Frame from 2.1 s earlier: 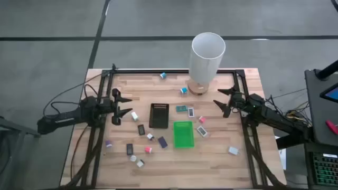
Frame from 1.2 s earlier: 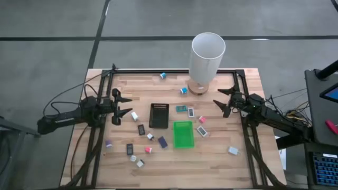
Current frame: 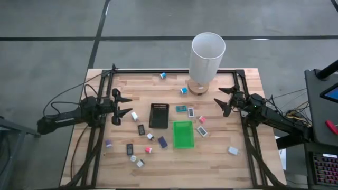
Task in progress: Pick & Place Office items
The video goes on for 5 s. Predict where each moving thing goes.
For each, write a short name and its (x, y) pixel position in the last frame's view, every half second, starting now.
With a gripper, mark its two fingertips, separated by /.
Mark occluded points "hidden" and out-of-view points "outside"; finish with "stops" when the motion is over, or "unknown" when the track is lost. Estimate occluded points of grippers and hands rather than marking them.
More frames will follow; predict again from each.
robot's right gripper: (215, 98)/(219, 88) (221, 94)/(227, 89) (225, 88)/(234, 85) (226, 95)/(236, 92) (229, 95)/(239, 92) (233, 99)/(243, 95) (233, 98)/(243, 93) (235, 92)/(245, 87) (237, 92)/(248, 88) (236, 94)/(246, 92) (231, 94)/(242, 92)

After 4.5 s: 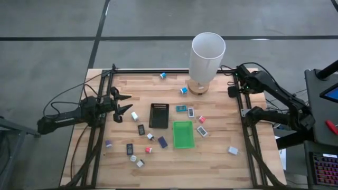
robot's right gripper: (236, 94)/(246, 92) (231, 94)/(242, 92) (229, 96)/(239, 94) (228, 97)/(238, 94) (227, 96)/(237, 94) (226, 98)/(236, 95) (226, 97)/(234, 95) (225, 97)/(230, 97) (225, 97)/(229, 97) (228, 97)/(232, 96) (231, 96)/(235, 95)

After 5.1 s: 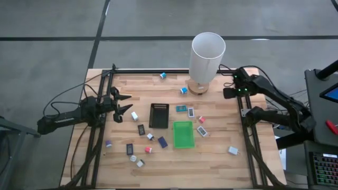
blue and white USB charger: hidden hidden hidden hidden (201, 108) (192, 119) (188, 126) (186, 129) (186, 131) (186, 132) hidden
robot's right gripper: (231, 96)/(235, 95) (229, 92)/(233, 91) (224, 93)/(226, 92) (211, 99)/(213, 97) (199, 111)/(201, 109) (189, 123)/(191, 119) (185, 127)/(187, 124) (184, 132)/(186, 129) (183, 134)/(186, 129) (182, 132)/(184, 127) (188, 124)/(191, 118)

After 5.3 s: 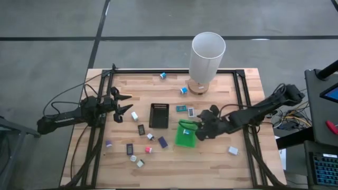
pink and white USB charger: hidden hidden (202, 120) (202, 120) (203, 119) (203, 119) (200, 122) (195, 127) (190, 132) (189, 140) (189, 139)
robot's right gripper: (194, 121)/(198, 116) (201, 117)/(205, 112) (202, 118)/(206, 114) (200, 120)/(204, 116) (200, 120)/(204, 117) (200, 120)/(203, 118) (200, 118)/(202, 115) (195, 121)/(197, 118) (189, 136)/(190, 133) (188, 144)/(189, 140) (189, 143)/(190, 139)

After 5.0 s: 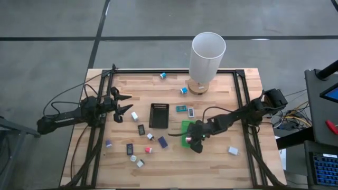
robot's right gripper: (189, 143)/(190, 139) (188, 143)/(189, 137) (186, 131)/(188, 125) (193, 123)/(196, 117) (200, 128)/(202, 122) (217, 137)/(221, 133) (228, 147)/(233, 143) (233, 150)/(237, 146) (233, 153)/(237, 147) (232, 154)/(236, 146) (230, 154)/(234, 147)

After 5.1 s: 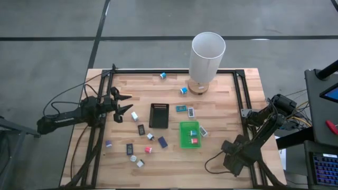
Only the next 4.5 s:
white USB charger: hidden hidden hidden hidden (211, 129) (202, 126) (195, 128) (191, 129) (189, 132) (187, 134)
robot's right gripper: (230, 156)/(233, 148) (229, 155)/(231, 150) (227, 154)/(229, 149) (219, 145)/(222, 140) (209, 130)/(212, 126) (200, 129)/(204, 124) (192, 131)/(194, 126) (190, 133)/(192, 129) (186, 136)/(188, 131) (185, 138)/(187, 131)

